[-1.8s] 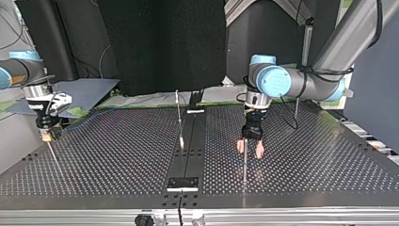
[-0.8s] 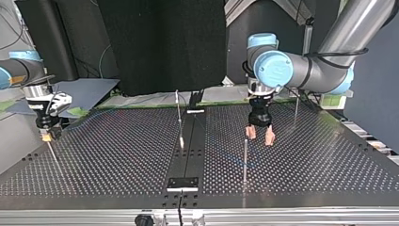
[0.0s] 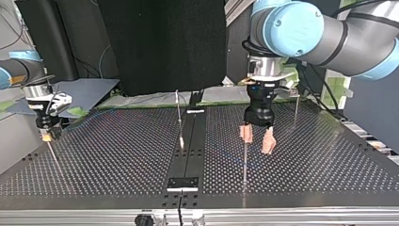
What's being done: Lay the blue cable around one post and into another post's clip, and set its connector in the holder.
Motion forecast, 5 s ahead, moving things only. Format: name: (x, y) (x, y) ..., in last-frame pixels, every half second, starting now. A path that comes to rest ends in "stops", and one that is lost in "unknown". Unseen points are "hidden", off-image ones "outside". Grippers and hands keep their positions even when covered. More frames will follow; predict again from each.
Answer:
robot's left gripper: (257, 135) (257, 142) (254, 146) (256, 136) (253, 123) (261, 113) (269, 113) stops

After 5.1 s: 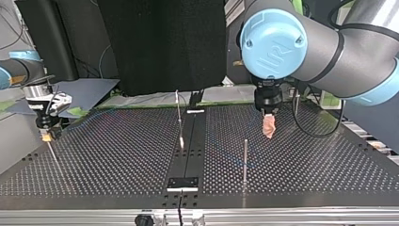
robot's left gripper: (268, 115) (255, 109) (234, 99) (224, 86) (226, 74) (229, 63) (232, 50) (236, 39) (240, 30) (232, 45) (232, 51)

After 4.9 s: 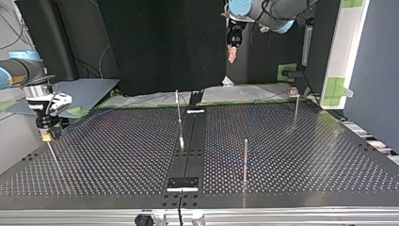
robot's left gripper: (232, 50) (231, 56) (231, 61) (230, 66) (230, 70) stops

